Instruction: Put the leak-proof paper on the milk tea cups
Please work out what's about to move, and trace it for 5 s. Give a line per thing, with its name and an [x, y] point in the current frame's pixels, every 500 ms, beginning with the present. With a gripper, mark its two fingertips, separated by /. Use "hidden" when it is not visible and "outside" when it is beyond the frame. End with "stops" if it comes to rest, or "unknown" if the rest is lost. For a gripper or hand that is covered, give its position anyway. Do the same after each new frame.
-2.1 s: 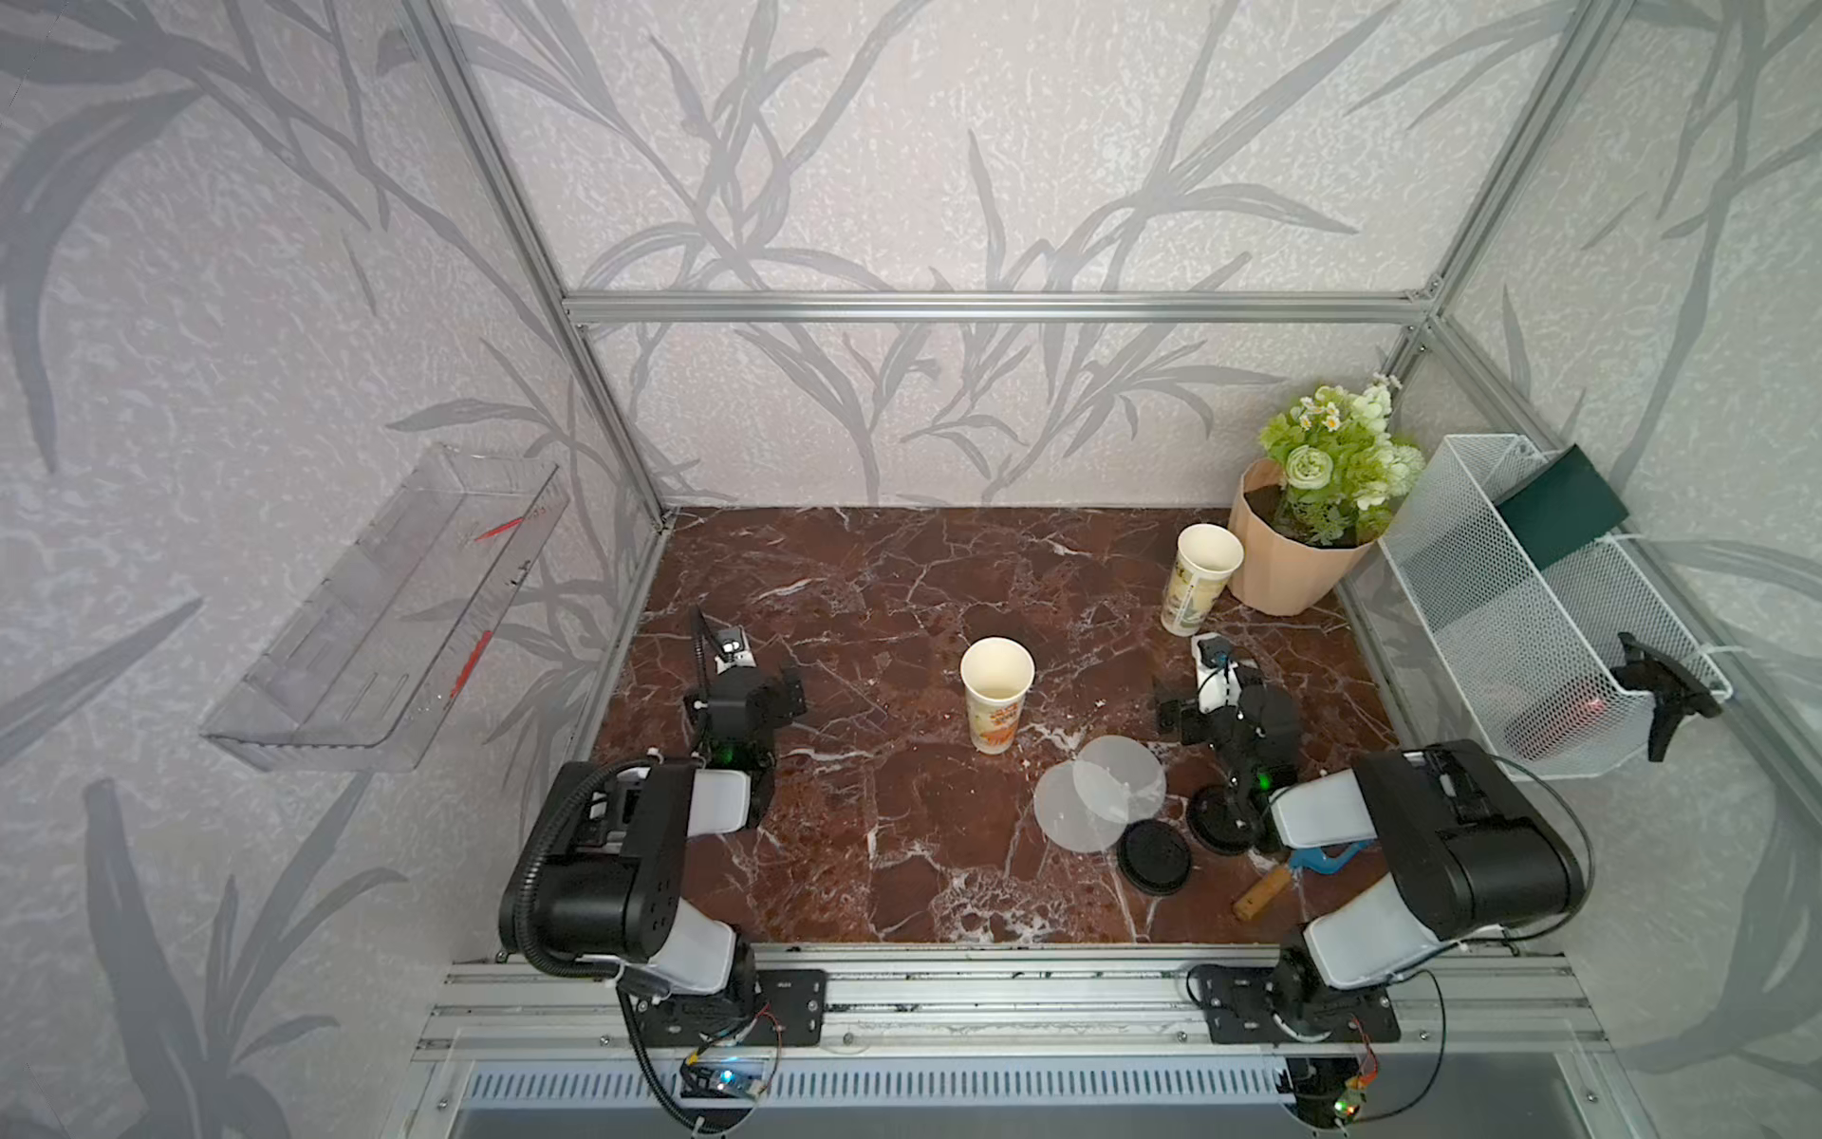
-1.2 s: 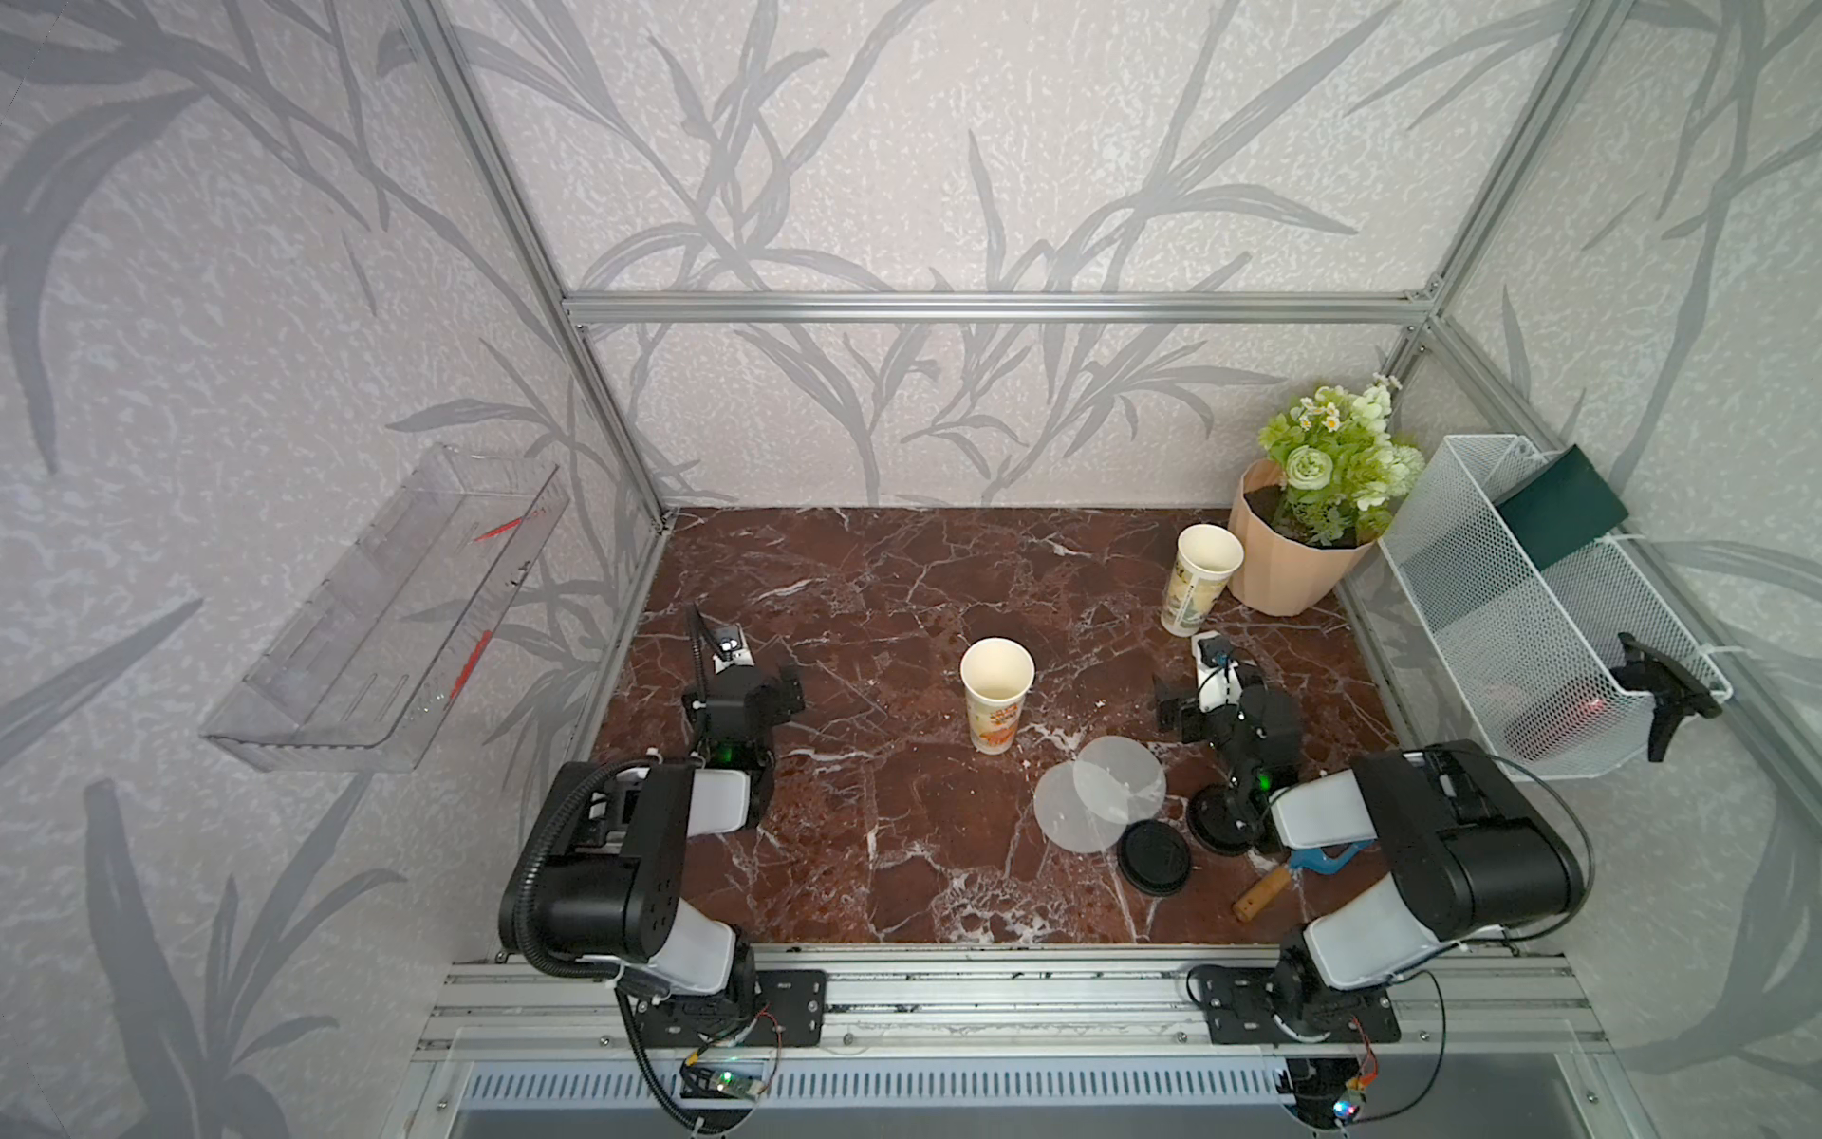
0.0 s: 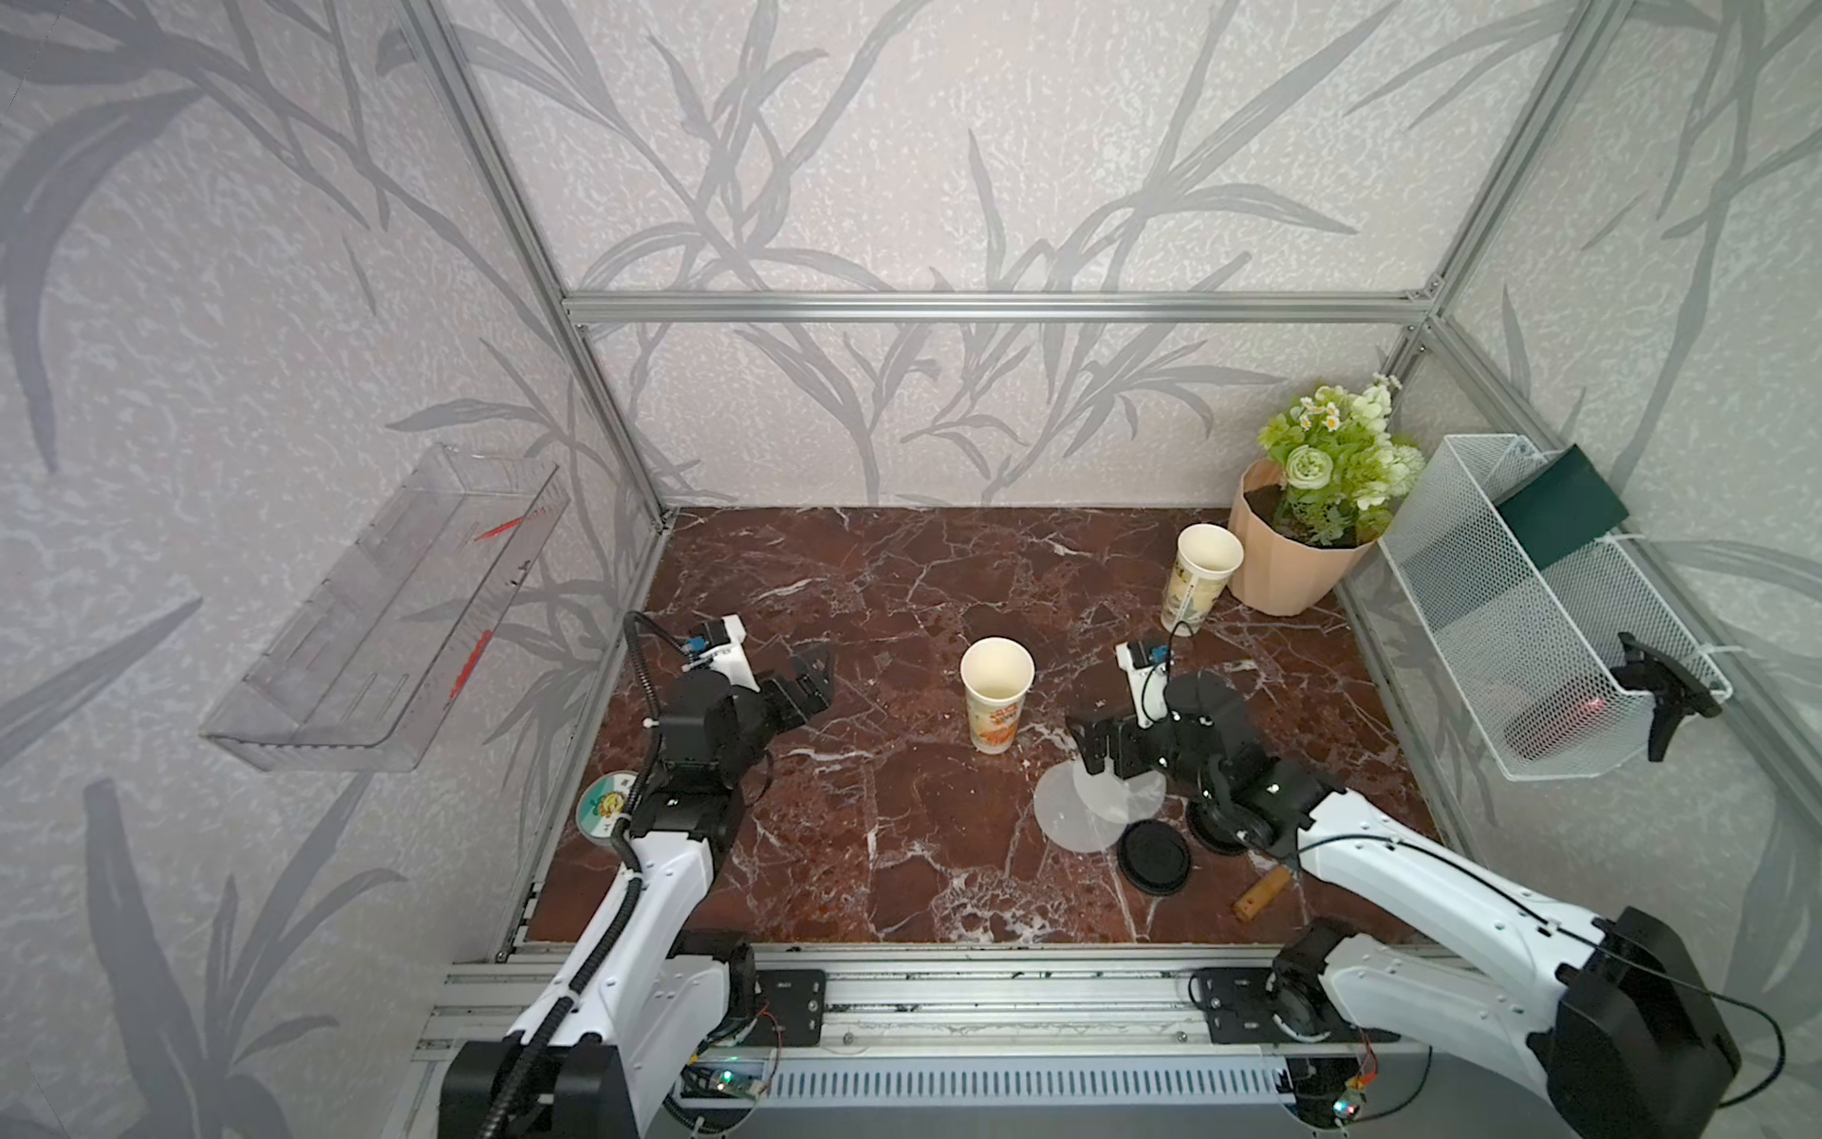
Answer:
round translucent leak-proof paper: [1082, 806] [1082, 806] [1086, 801] [1096, 790] [1106, 779] [1088, 731] [1056, 670] [1037, 658] [1019, 647] [1005, 640] [1004, 652]
robot's left gripper: [775, 670]/[828, 647] [786, 676]/[837, 655] [785, 679]/[837, 658] [788, 682]/[839, 663] [793, 684]/[844, 665] [864, 688]/[901, 682] [934, 655]/[962, 659] [971, 646]/[993, 650] [983, 649]/[984, 650] [1017, 629]/[1018, 630] [1006, 634]/[1008, 634]
robot's right gripper: [1073, 715]/[1136, 698] [1060, 762]/[1115, 751] [1076, 793]/[1124, 776] [1080, 783]/[1106, 775] [1100, 777]/[1111, 773] [1105, 723]/[1112, 721] [1048, 660]/[1054, 657] [1011, 655]/[1015, 653] [1008, 646]/[1014, 642] [1034, 636]/[1056, 619] [1068, 631]/[1094, 623]

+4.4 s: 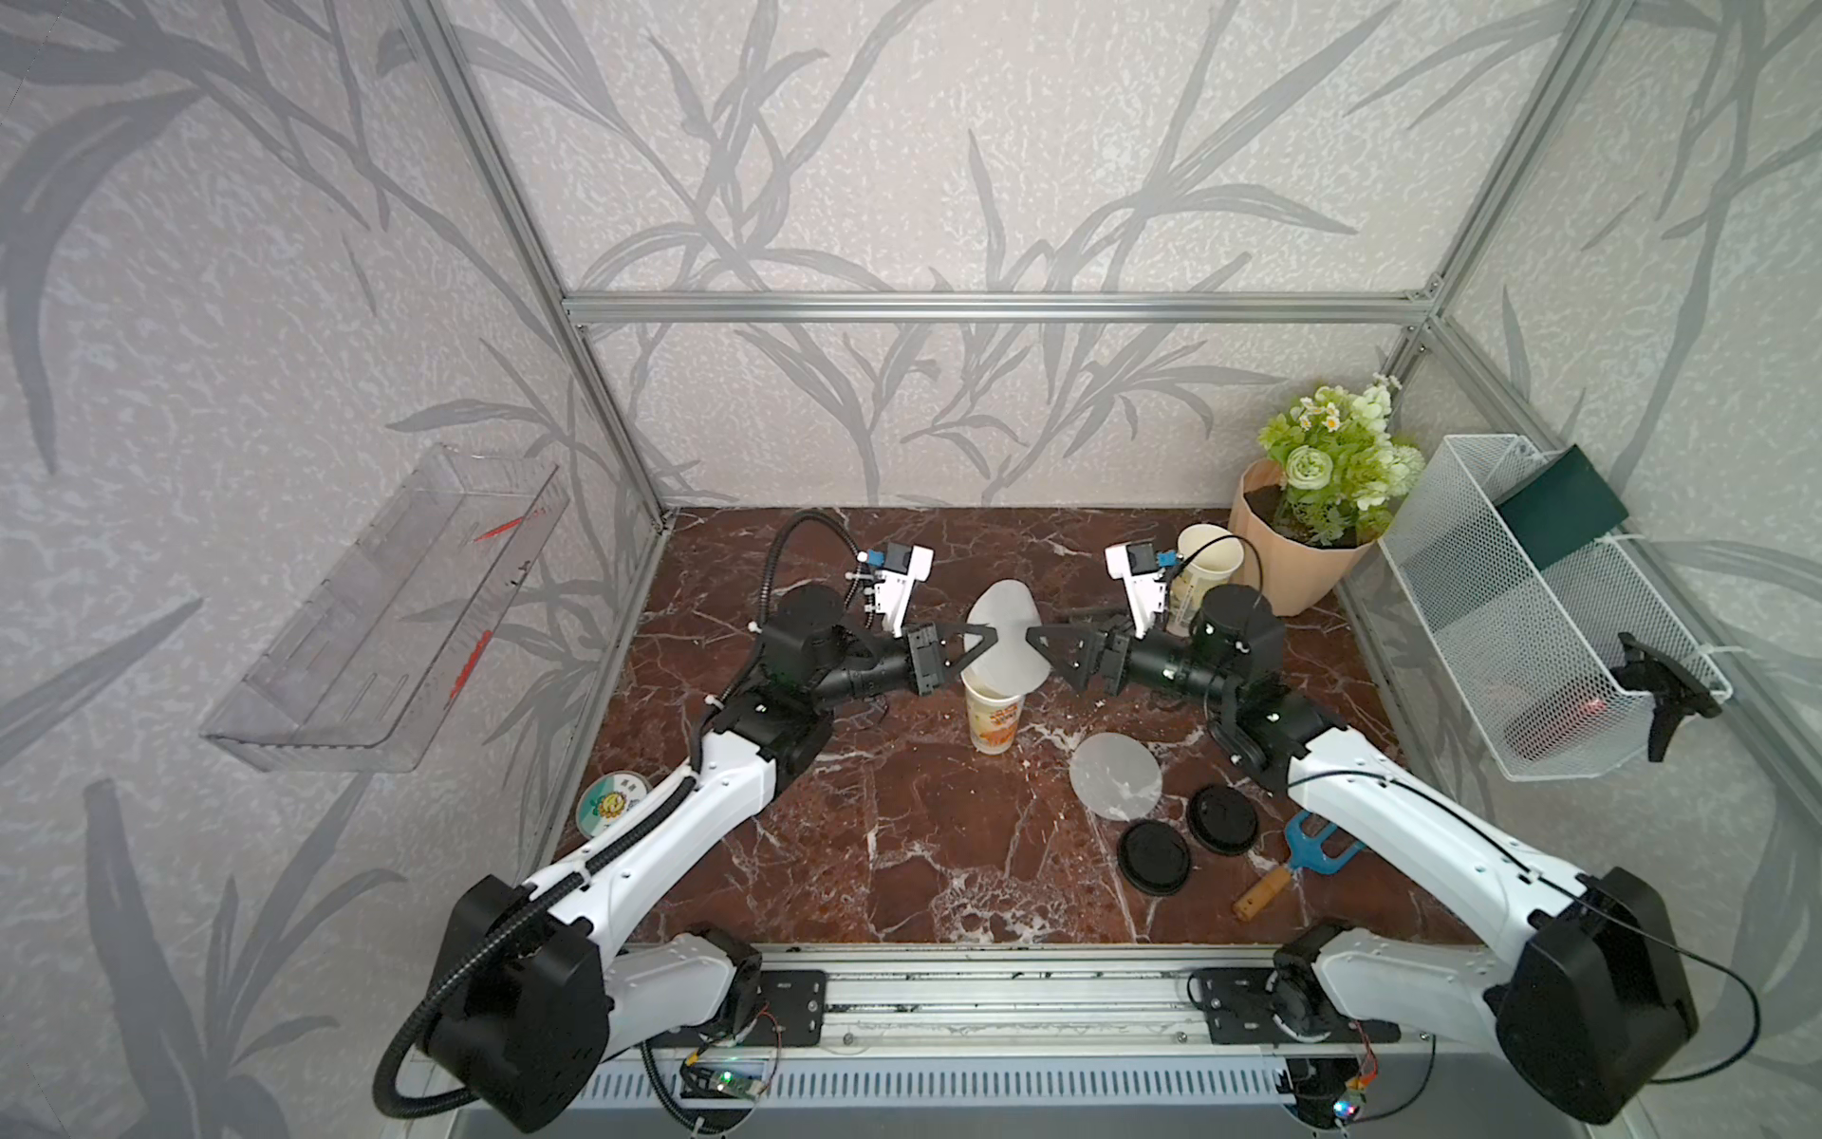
robot's left gripper: [993, 636]/[994, 636] [1020, 638]/[1021, 638] [988, 645]/[990, 645] [976, 654]/[978, 653] [969, 655]/[971, 654] [962, 653]/[975, 648] [958, 651]/[970, 646] [960, 653]/[966, 650] stops
robot's right gripper: [1025, 636]/[1051, 619] [1068, 631]/[1093, 623] [1055, 644]/[1089, 637] [1003, 663]/[1055, 642] [1006, 677]/[1061, 654] [1005, 675]/[1060, 652] [1006, 671]/[1061, 647] [1007, 668]/[1062, 644] stops

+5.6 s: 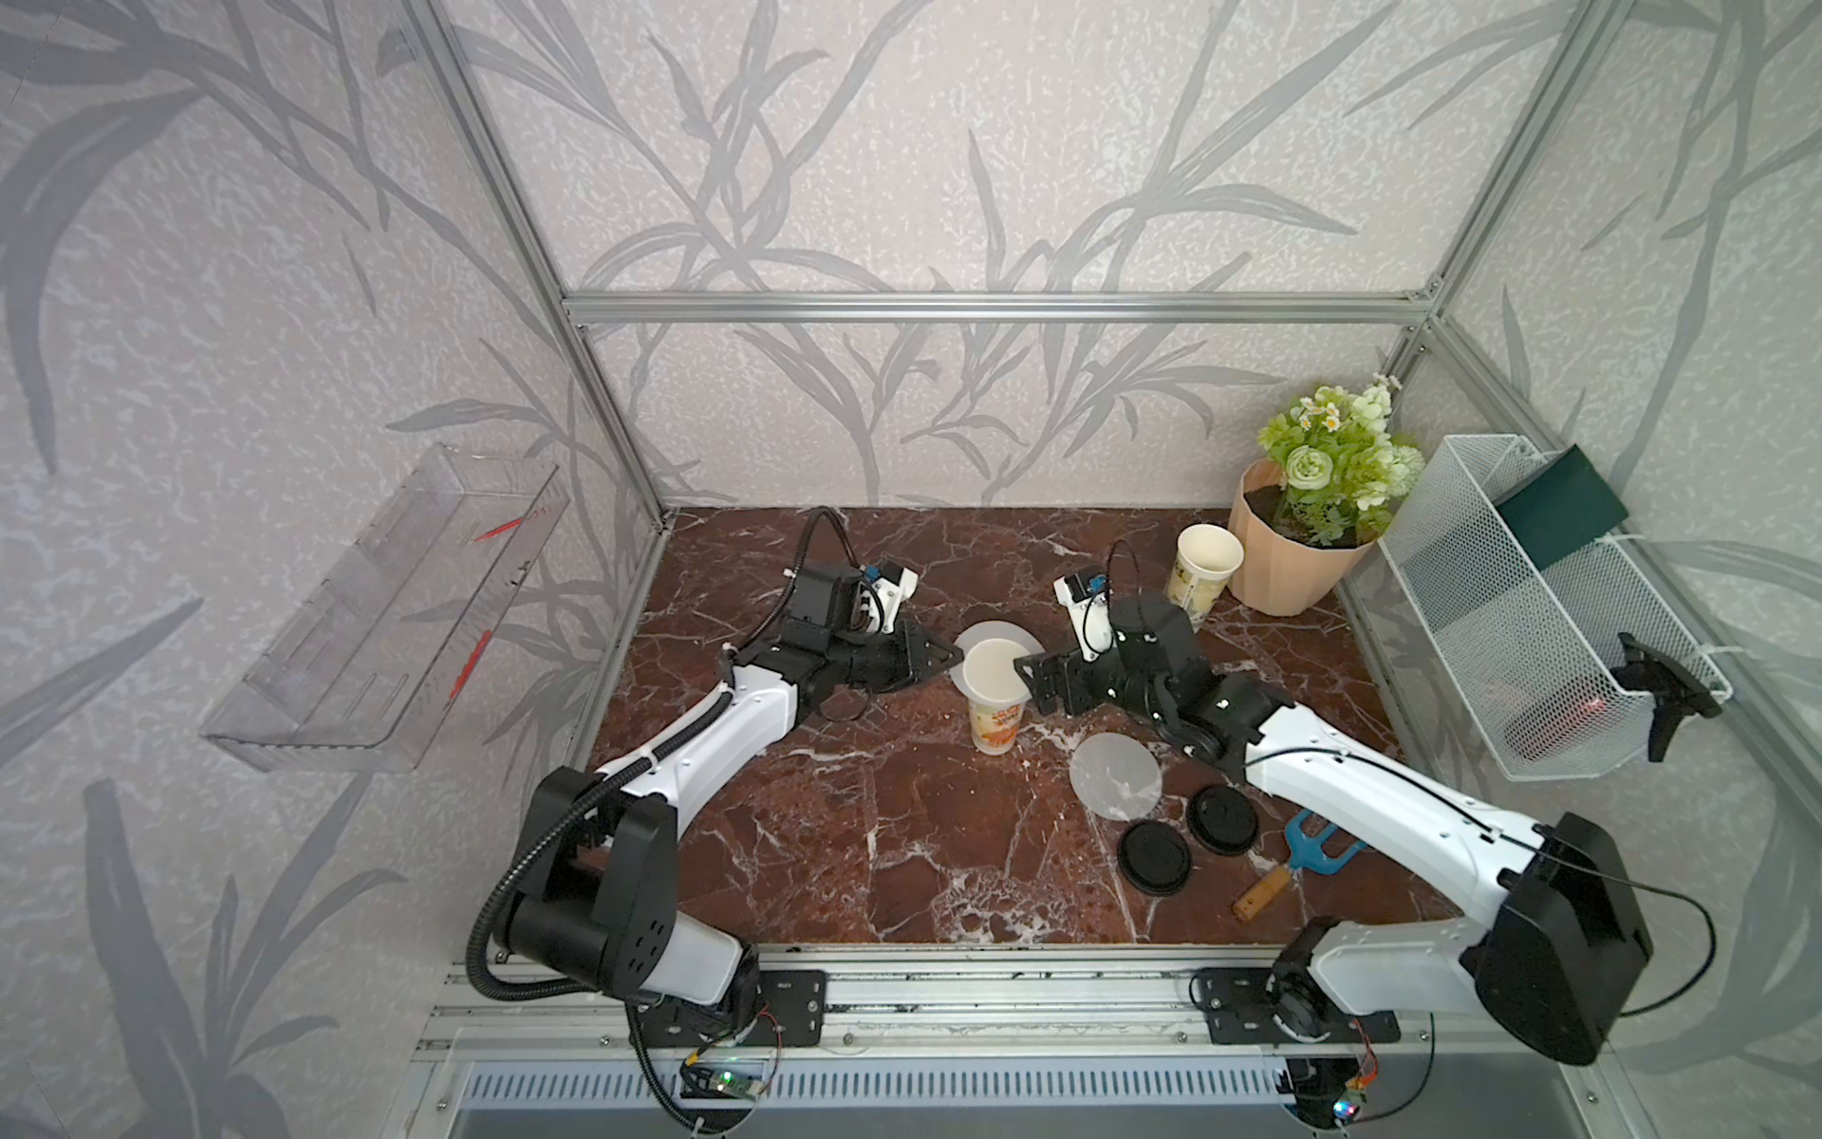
black plastic lid: [1153, 857] [1153, 857] [1153, 857] [1152, 857] [1150, 854] [1147, 850] [1136, 817] [1084, 696] [1010, 668] stops
robot's left gripper: [952, 658]/[962, 654] [926, 655]/[962, 639] [881, 645]/[932, 630] [865, 647]/[921, 637] [861, 647]/[918, 638] [860, 648]/[917, 639] [860, 653]/[916, 645] [878, 645]/[928, 639] [904, 639]/[946, 632] [915, 645]/[954, 636] [919, 645]/[957, 636]
robot's right gripper: [1016, 664]/[1075, 638] [1038, 673]/[1103, 647] [1121, 815]/[1195, 796] [1123, 852]/[1190, 844] [1122, 846]/[1181, 841] [1121, 842]/[1181, 836] [1120, 827]/[1174, 817] [1052, 688]/[1107, 665] [990, 668]/[1038, 639] [982, 665]/[1026, 638] [974, 665]/[1018, 637]

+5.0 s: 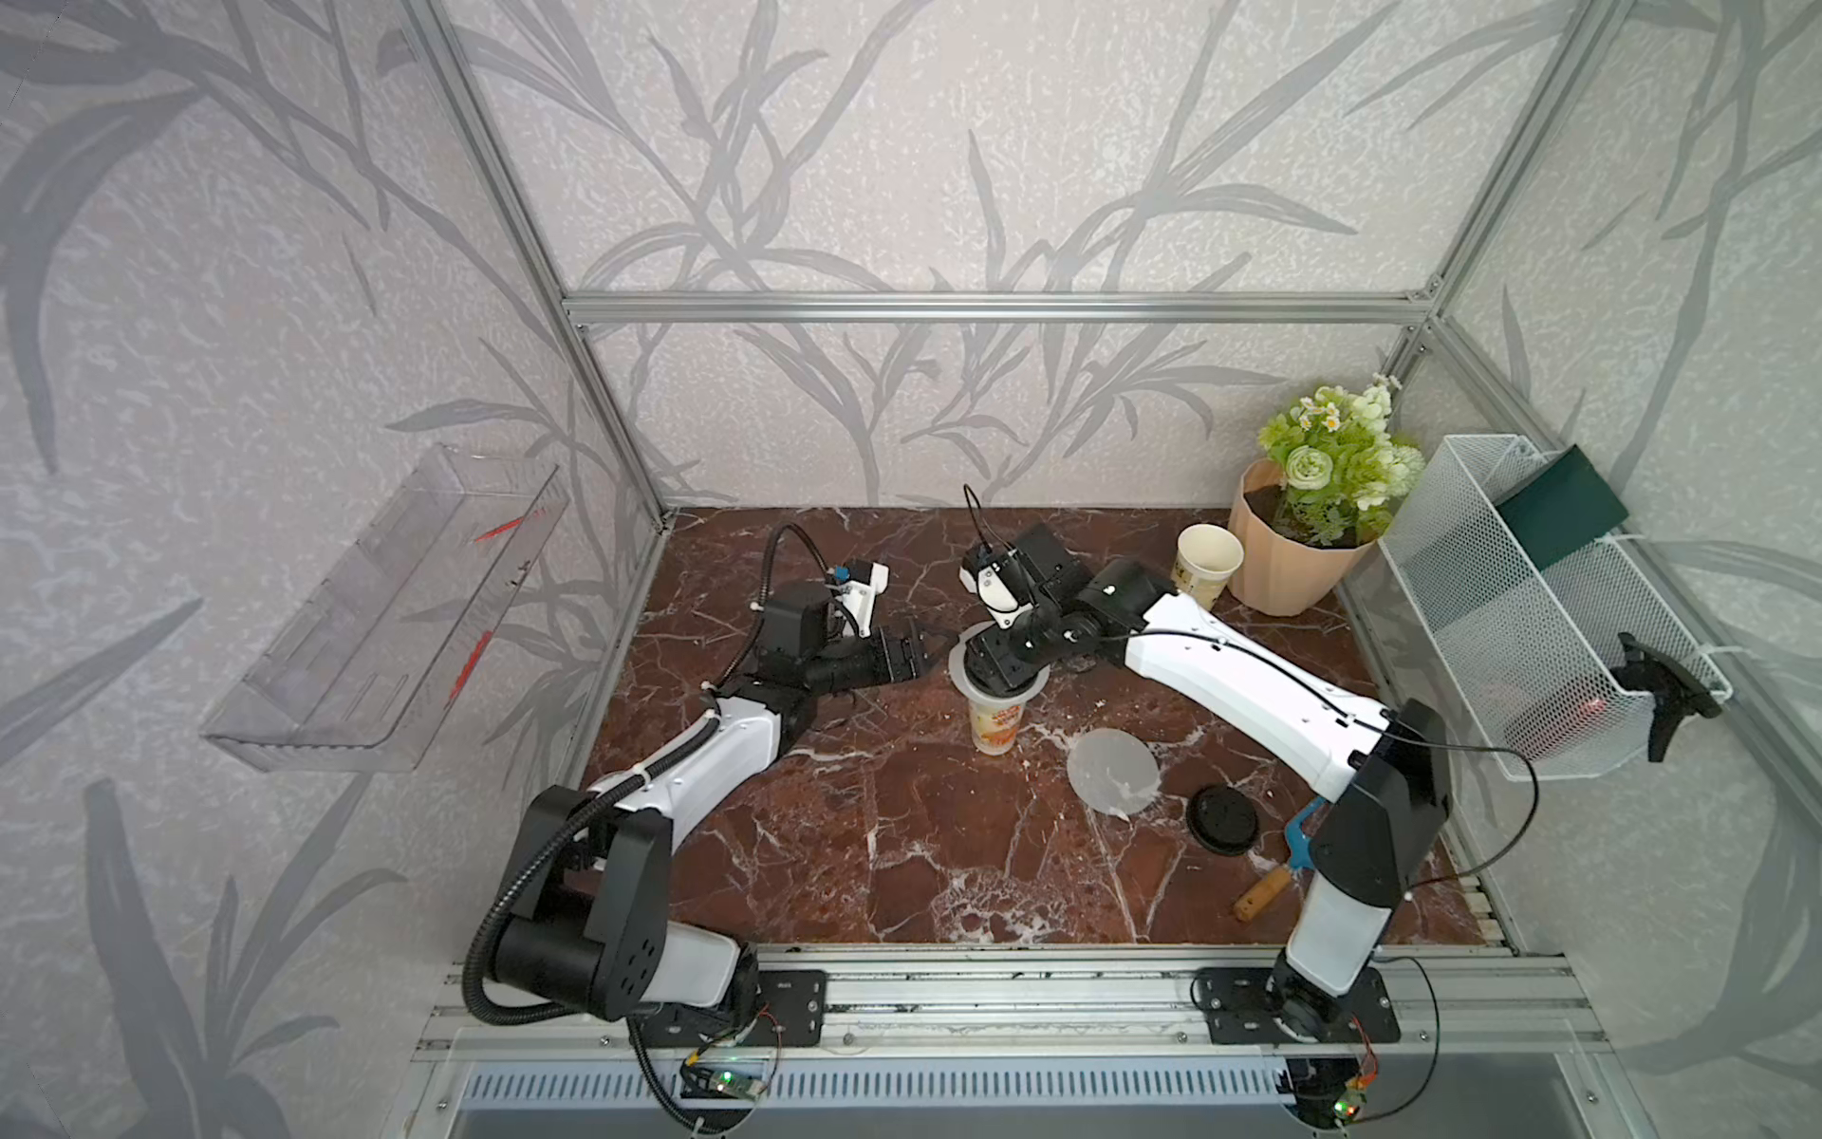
robot's left gripper: [919, 645]/[957, 636] [922, 644]/[959, 635] [926, 640]/[963, 630] [938, 642]/[977, 634] [947, 644]/[986, 639] stops

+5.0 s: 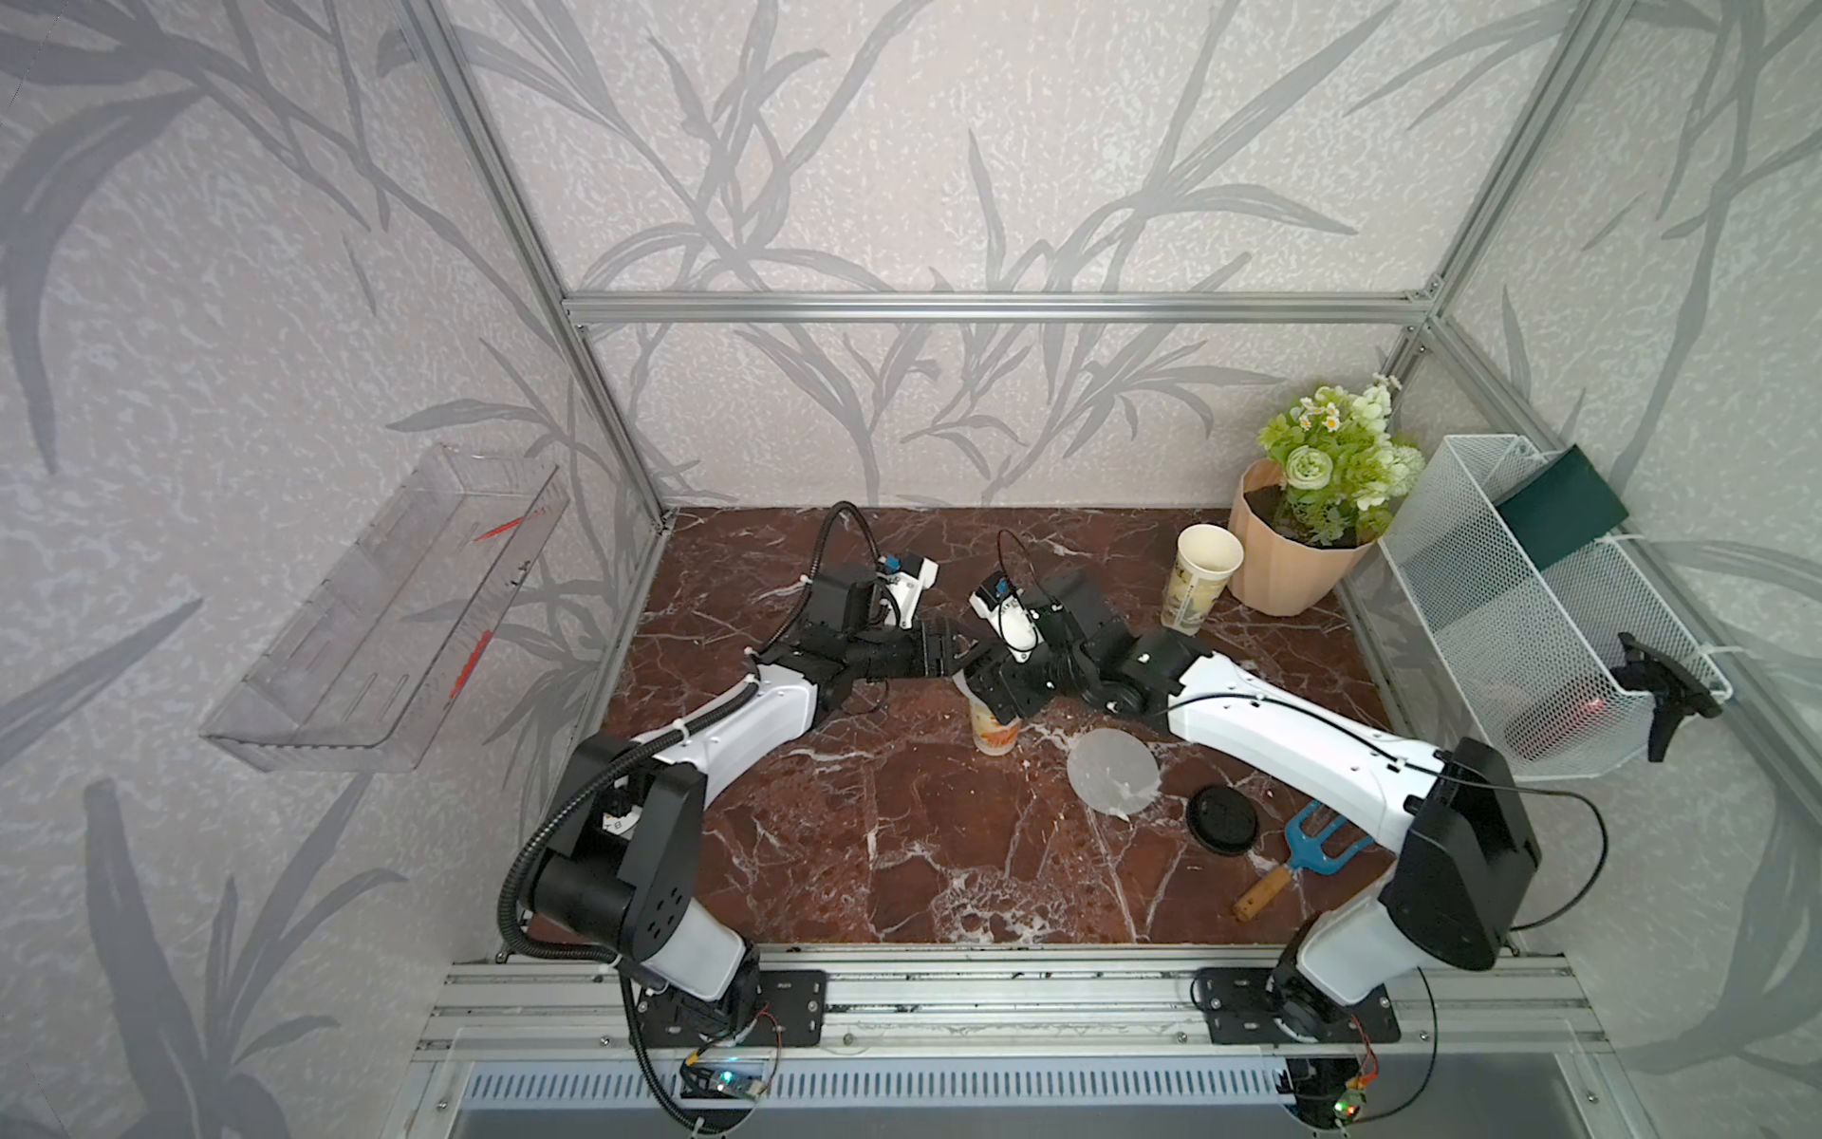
robot's right gripper: [971, 686]/[1018, 648] [970, 686]/[1018, 648] [970, 685]/[1018, 650] [976, 679]/[1024, 651] [995, 687]/[1033, 675] [1020, 681]/[1053, 679] [1033, 666]/[1062, 665] [1025, 641]/[1055, 644] [1032, 648]/[1056, 653] [1022, 651]/[1046, 655] [1016, 650]/[1046, 653]

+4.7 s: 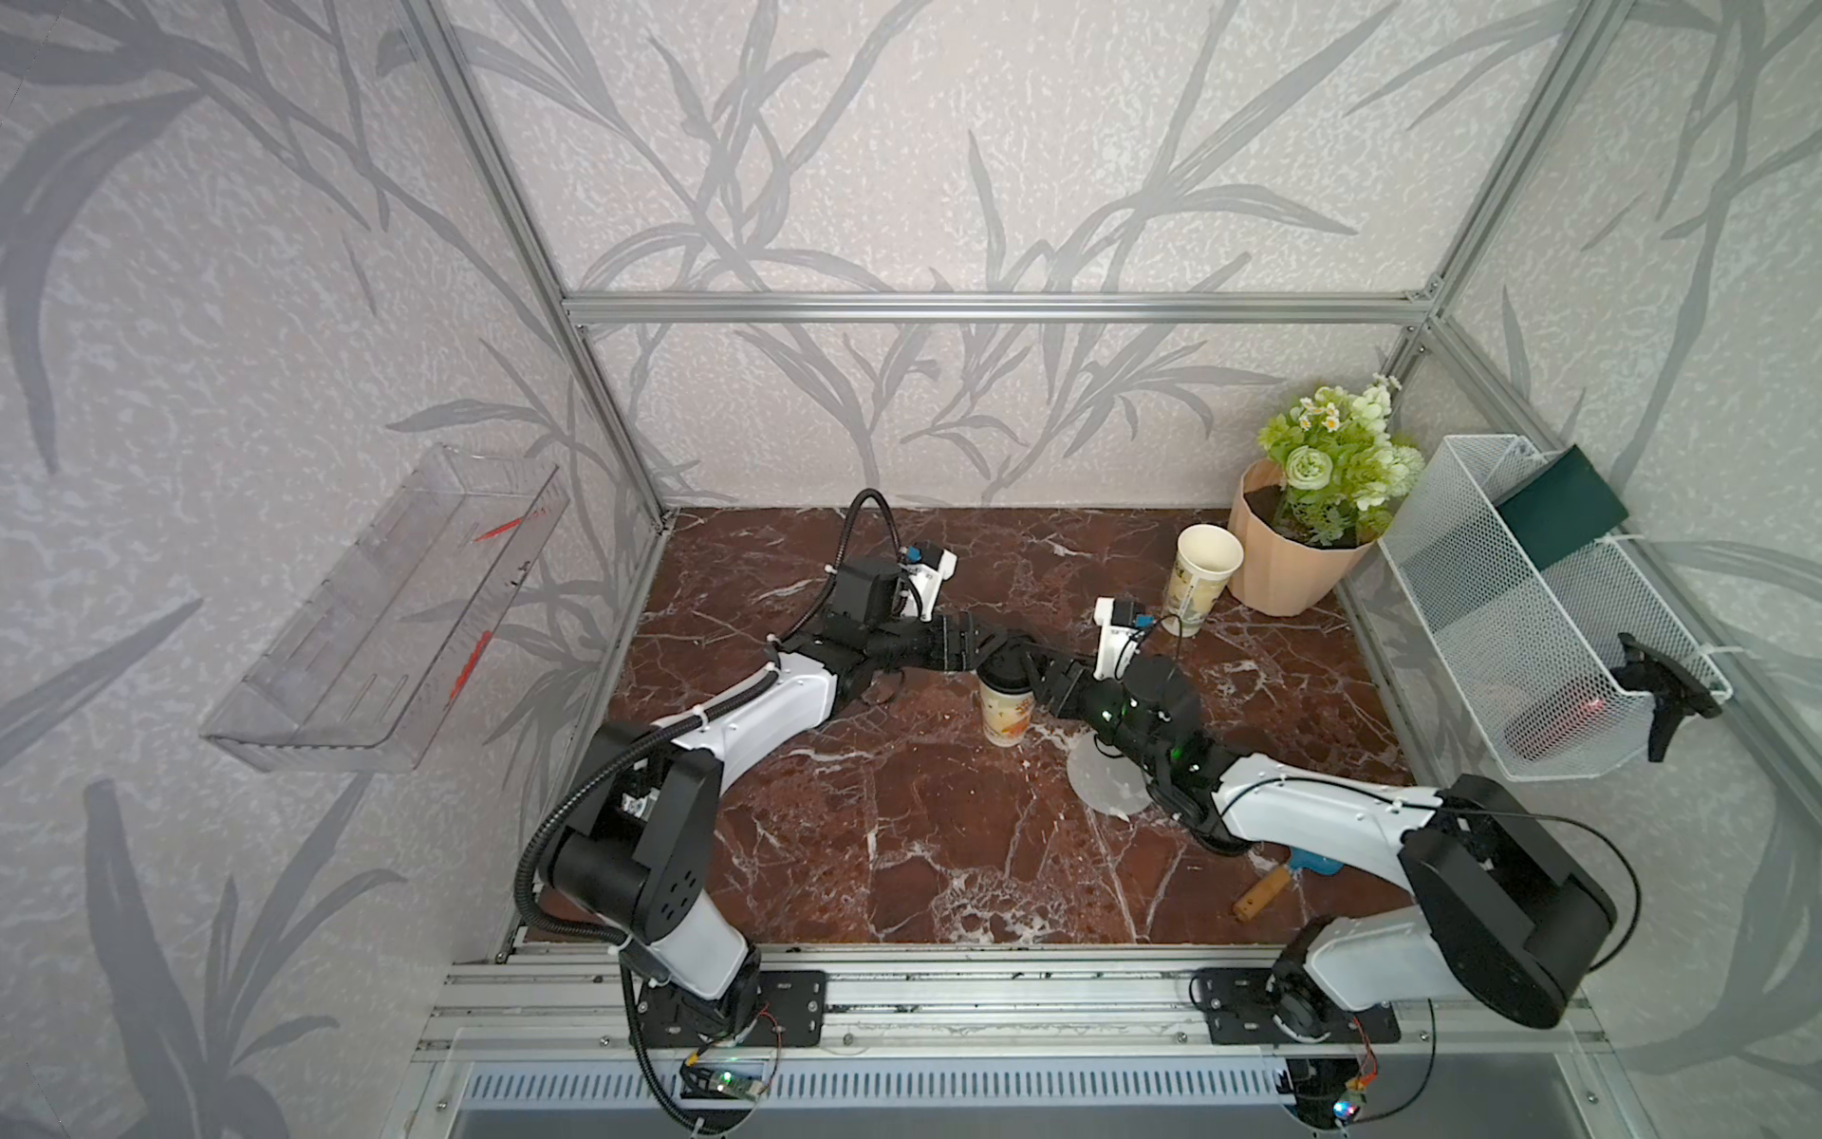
robot's right gripper: [1021, 654]/[1046, 658] [1025, 652]/[1061, 654] [1042, 642]/[1073, 647] [1038, 642]/[1069, 647] [1036, 659]/[1075, 663] [1037, 667]/[1081, 664] [1011, 690]/[1053, 680] [1000, 677]/[1041, 670] [1006, 683]/[1041, 683] [1019, 678]/[1058, 675] [1014, 632]/[1051, 630]

